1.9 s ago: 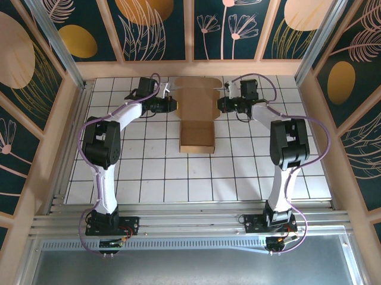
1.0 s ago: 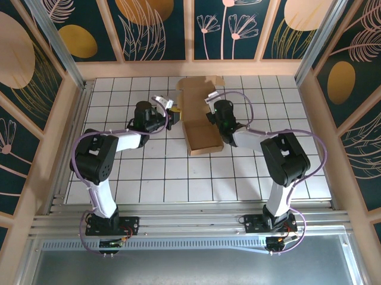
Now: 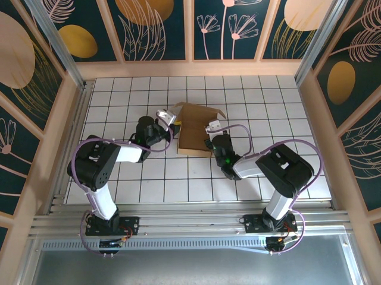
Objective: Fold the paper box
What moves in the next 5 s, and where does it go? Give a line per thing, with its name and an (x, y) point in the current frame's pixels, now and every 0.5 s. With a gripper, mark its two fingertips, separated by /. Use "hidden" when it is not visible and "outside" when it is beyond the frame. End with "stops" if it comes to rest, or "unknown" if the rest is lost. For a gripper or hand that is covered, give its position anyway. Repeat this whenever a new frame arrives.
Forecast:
brown cardboard box: (197, 129) (196, 131) (195, 133) (194, 134) (194, 135) (194, 135) (193, 140) (195, 140) (196, 139) (198, 139) (198, 137)
robot's left gripper: (180, 122)/(181, 123) (179, 128)/(181, 129) (177, 132)/(179, 133) (173, 132)/(179, 135) (153, 107)/(165, 106) (159, 95)/(172, 89) (158, 104)/(173, 98) (163, 130)/(176, 124) (168, 131)/(181, 125) (178, 135)/(189, 130) (188, 135)/(192, 131)
robot's right gripper: (213, 127)/(215, 127) (211, 134)/(213, 133) (207, 140)/(211, 139) (207, 139)/(219, 136) (227, 87)/(239, 88) (204, 107)/(212, 109) (201, 133)/(211, 132) (212, 133)/(225, 136) (211, 137)/(214, 139) (215, 138)/(218, 140) (215, 138)/(220, 141)

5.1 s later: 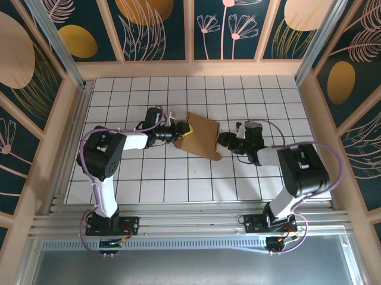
brown cardboard box: (198, 137) (194, 129) (192, 126) (191, 125) (192, 135) (192, 142) (193, 141) stops
robot's left gripper: (187, 135)/(191, 131) (183, 133)/(186, 126) (182, 131)/(185, 124) (178, 125)/(183, 113) (133, 98)/(152, 94) (137, 121)/(155, 119) (141, 123)/(159, 121) (146, 121)/(160, 120) (156, 127)/(169, 126) (163, 133)/(172, 132) (166, 132)/(171, 132)
robot's right gripper: (217, 138)/(224, 142) (198, 154)/(209, 137) (200, 141)/(204, 131) (203, 138)/(205, 131) (198, 141)/(199, 133) (201, 148)/(201, 135) (199, 144)/(201, 127) (197, 122)/(205, 108) (219, 119)/(226, 115) (213, 126)/(218, 123) (214, 126)/(216, 125)

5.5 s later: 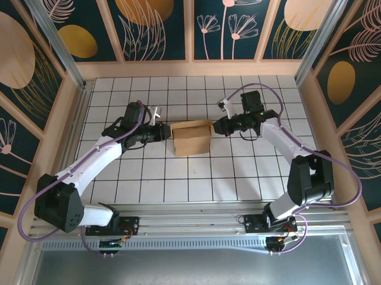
robot's right gripper: (211, 128)/(212, 127) (210, 127)/(211, 127) (210, 127)/(211, 127) (208, 126)/(209, 126) (208, 129)/(208, 129) (208, 129)/(208, 129) (207, 132)/(208, 132) (206, 135)/(212, 134) (215, 118)/(219, 121) (205, 122)/(210, 125) (206, 126)/(209, 127)

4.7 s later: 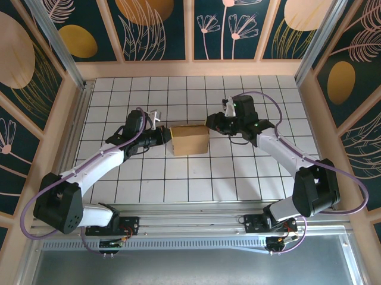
brown cardboard box: (190, 140) (191, 140) (190, 134) (190, 134) (190, 134) (190, 140) (191, 148) (192, 148) (183, 131) (174, 116) (170, 110)
robot's left gripper: (171, 135)/(172, 135) (165, 140)/(173, 138) (162, 132)/(169, 129) (167, 127)/(176, 121) (171, 128)/(174, 126) (165, 154)/(168, 151) (159, 163)/(167, 158) (169, 150)/(177, 146) (166, 132)/(170, 129) (153, 109)/(158, 106) (133, 101)/(148, 94)
robot's right gripper: (206, 123)/(209, 125) (207, 126)/(210, 127) (207, 129)/(210, 130) (206, 129)/(209, 130) (206, 129)/(209, 130) (208, 148)/(212, 149) (212, 151)/(220, 152) (209, 148)/(214, 150) (199, 133)/(201, 134) (185, 113)/(188, 115) (232, 93)/(242, 97)

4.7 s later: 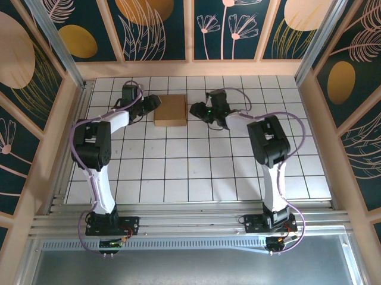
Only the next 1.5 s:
robot's left gripper: (151, 105)/(158, 101) (114, 114)/(133, 109) (94, 148)/(116, 142) (99, 134)/(120, 129)
robot's right gripper: (191, 110)/(196, 113) (256, 108)/(271, 114) (260, 136)/(279, 141) (258, 130)/(278, 133)

